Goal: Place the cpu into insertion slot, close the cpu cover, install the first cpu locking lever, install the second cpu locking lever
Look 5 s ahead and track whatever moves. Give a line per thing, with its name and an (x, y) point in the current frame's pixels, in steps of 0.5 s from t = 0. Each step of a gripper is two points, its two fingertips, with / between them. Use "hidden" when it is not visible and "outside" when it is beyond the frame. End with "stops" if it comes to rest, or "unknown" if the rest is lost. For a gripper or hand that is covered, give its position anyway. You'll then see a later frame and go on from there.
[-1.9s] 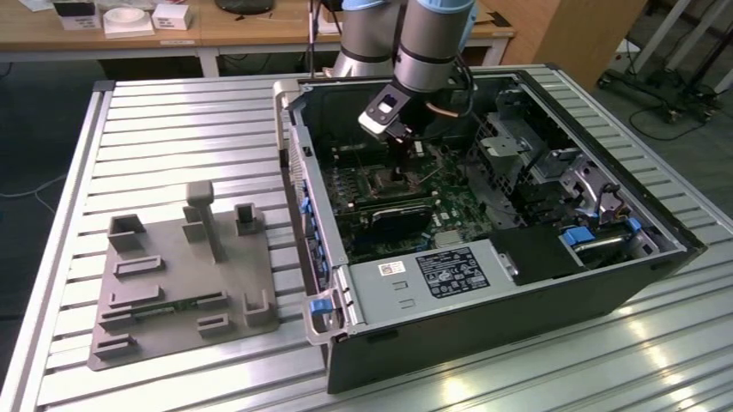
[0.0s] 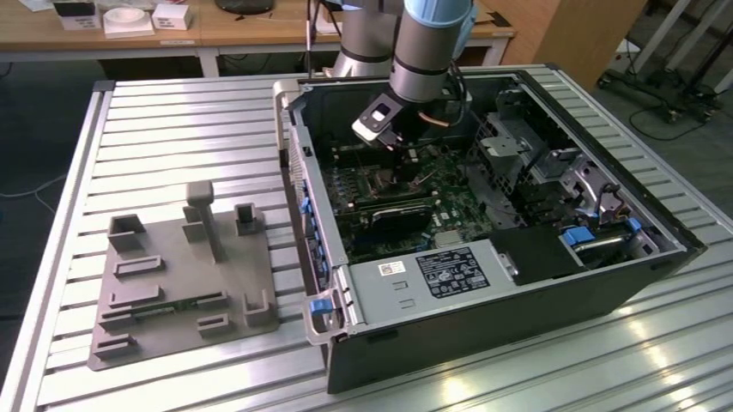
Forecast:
gripper: (396, 192)/(388, 172) (395, 192)/(388, 171) (395, 192)/(388, 171) (395, 192)/(388, 171) (396, 192)/(388, 172) (396, 193)/(388, 172) (397, 194)/(387, 169) (397, 192)/(388, 167) (398, 189)/(388, 164) (399, 186)/(389, 162) (396, 176)/(392, 168)

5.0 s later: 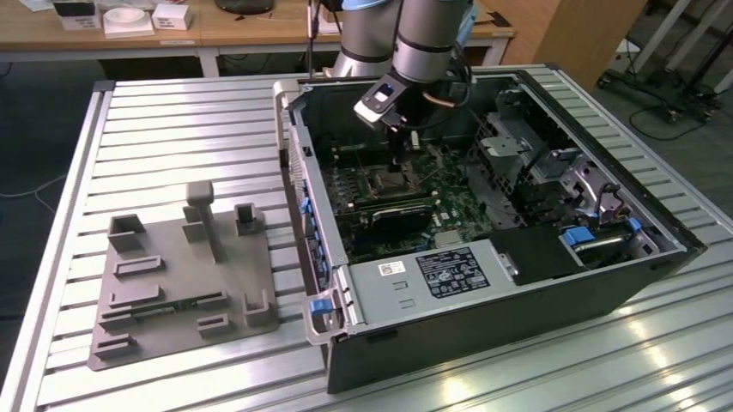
gripper: (396, 176)/(392, 168) (394, 171)/(394, 171) (394, 171)/(394, 171) (394, 171)/(394, 171) (394, 171)/(394, 171) (395, 170)/(395, 170) (396, 164)/(396, 164) (397, 160)/(397, 160) (397, 160)/(397, 160) (399, 159)/(399, 159) (408, 159)/(408, 158)

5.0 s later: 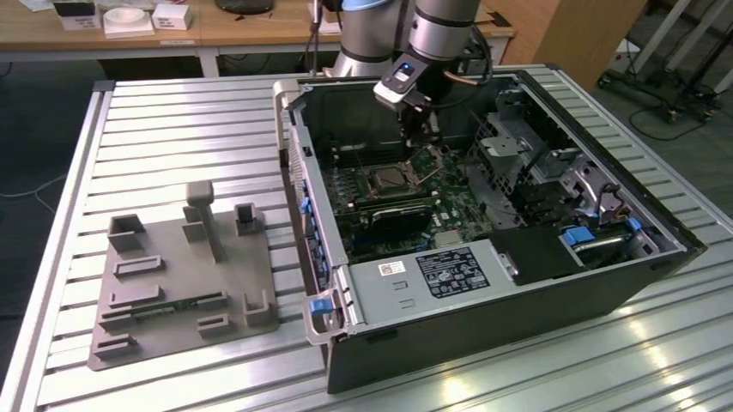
gripper: (408, 159)/(408, 158) (410, 158)/(409, 158) (410, 154)/(410, 154) (418, 153)/(418, 153) (425, 152)/(425, 152) (427, 151)/(427, 150) (428, 149)/(428, 149) (431, 148)/(431, 148) (437, 147)/(436, 147) (444, 146)/(444, 146) (450, 146)/(449, 146)

